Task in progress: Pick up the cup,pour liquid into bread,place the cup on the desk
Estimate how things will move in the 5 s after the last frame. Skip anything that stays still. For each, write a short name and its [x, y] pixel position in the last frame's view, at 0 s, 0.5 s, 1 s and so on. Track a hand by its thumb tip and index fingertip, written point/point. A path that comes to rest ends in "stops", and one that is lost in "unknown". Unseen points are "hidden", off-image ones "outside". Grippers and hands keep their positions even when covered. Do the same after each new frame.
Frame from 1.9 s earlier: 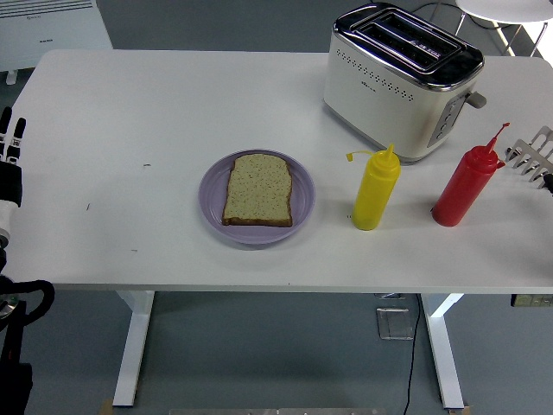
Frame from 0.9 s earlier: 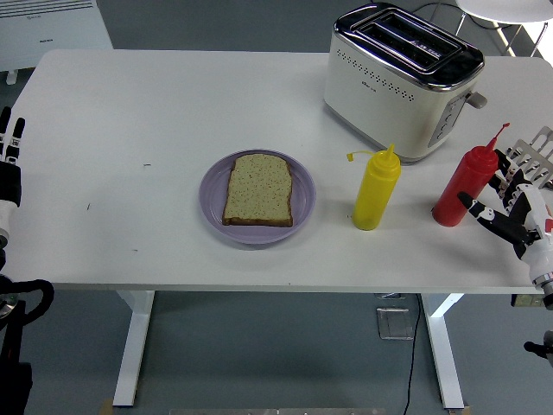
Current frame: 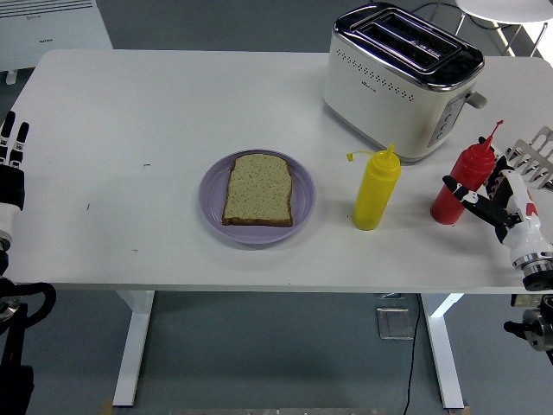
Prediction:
red squeeze bottle: [463, 182] [463, 180] [462, 177] [468, 174] [490, 176] [515, 171] [531, 149] [548, 66] [511, 21] [435, 1] hidden
left robot hand: [25, 124]/[11, 113] [23, 123]/[9, 112] [22, 123]/[8, 112] [22, 123]/[8, 112] [22, 123]/[8, 112] [22, 124]/[9, 112] [23, 125]/[10, 114] [17, 122]/[3, 111] [16, 121]/[2, 110] stops
right robot hand: [445, 179]/[481, 139] [442, 171]/[481, 134] [441, 166]/[473, 135] [452, 160]/[475, 137] [480, 154]/[498, 137] [506, 141]/[521, 129] [530, 117]/[547, 99] [543, 52]/[549, 17] [521, 18]/[509, 5] [424, 24]/[404, 0] [368, 18]/[346, 0]

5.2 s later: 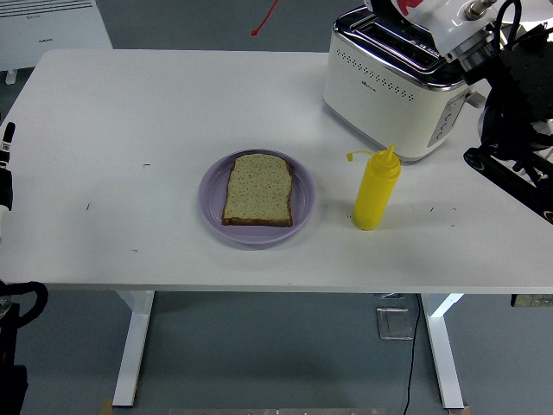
red squeeze bottle: hidden hidden [354, 35] [352, 32] [352, 21] [400, 0] [465, 0] [499, 0] [539, 16] [551, 73] [551, 126]
right robot hand: [370, 5]/[346, 0] [370, 10]/[337, 0] [331, 67]/[296, 31] [333, 65]/[296, 34] [329, 48]/[293, 23] outside outside outside outside [549, 38]/[546, 22] [550, 102]/[550, 93]

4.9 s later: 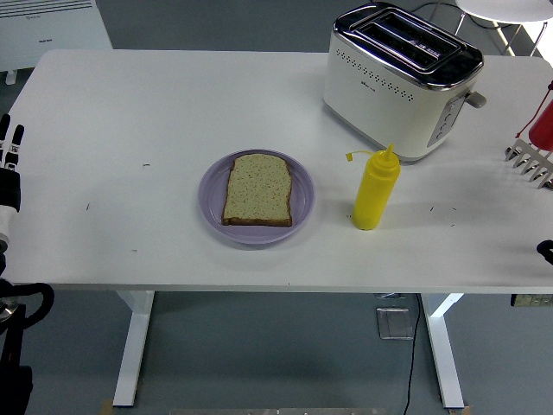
red squeeze bottle: [551, 117] [551, 161] [551, 195] [551, 205] [551, 211] stops
right robot hand: [551, 93]/[550, 85] [543, 138]/[548, 124] [538, 170]/[546, 157] [536, 183]/[546, 170] [535, 189]/[547, 177] [535, 183]/[547, 175] [533, 182]/[549, 173] [539, 179]/[551, 172] [550, 174]/[551, 169] outside outside

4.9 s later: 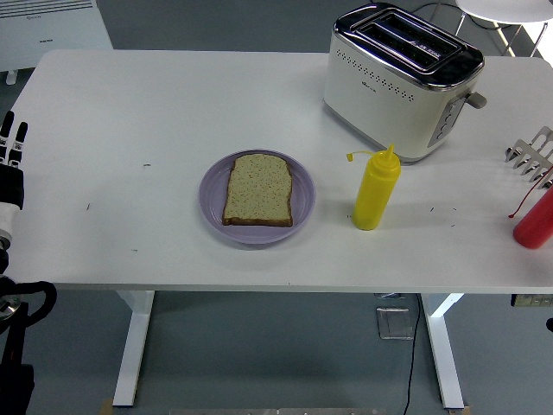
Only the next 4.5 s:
left robot hand: [24, 124]/[10, 112] [25, 125]/[11, 114] [22, 123]/[8, 112] [21, 123]/[7, 112] [20, 123]/[7, 112] [20, 126]/[6, 115] [23, 128]/[9, 117] [28, 128]/[15, 117] [25, 128]/[12, 118] [28, 134]/[15, 123]

